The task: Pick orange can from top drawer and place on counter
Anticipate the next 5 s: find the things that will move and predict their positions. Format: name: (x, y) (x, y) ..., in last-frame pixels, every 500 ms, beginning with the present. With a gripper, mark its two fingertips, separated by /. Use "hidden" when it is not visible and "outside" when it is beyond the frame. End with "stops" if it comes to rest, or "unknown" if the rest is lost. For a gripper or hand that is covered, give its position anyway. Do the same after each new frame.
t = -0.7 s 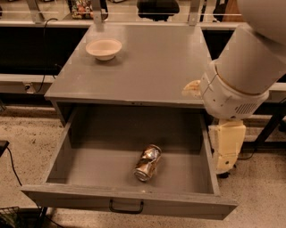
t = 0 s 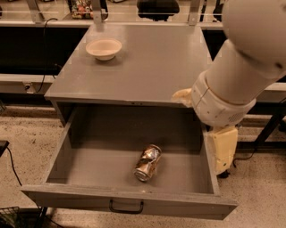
orange can: (148, 163) (148, 163) (148, 163) (148, 163) (148, 163) (148, 164) (149, 165) (148, 166) (148, 161) (149, 153) (152, 138)
robot gripper: (171, 99)/(218, 174) (166, 107)/(215, 173) (162, 115)/(212, 171) (156, 125)/(206, 172) (147, 136)/(193, 176) (143, 145)/(181, 175) (140, 154)/(168, 175) (137, 161)/(159, 175) (136, 156)/(158, 171) (138, 146)/(160, 162) (141, 129)/(162, 148)

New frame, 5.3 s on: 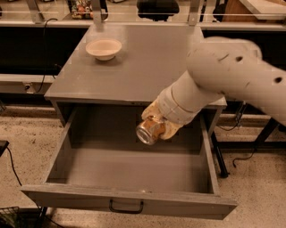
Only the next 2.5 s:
orange can: (155, 127) (151, 108) (148, 90) (145, 78) (144, 80) (143, 81)
robot gripper: (143, 118)/(164, 139) (140, 100)/(161, 119) (137, 82)/(158, 100) (133, 67)/(157, 88) (129, 60)/(161, 92) (126, 55)/(164, 95)

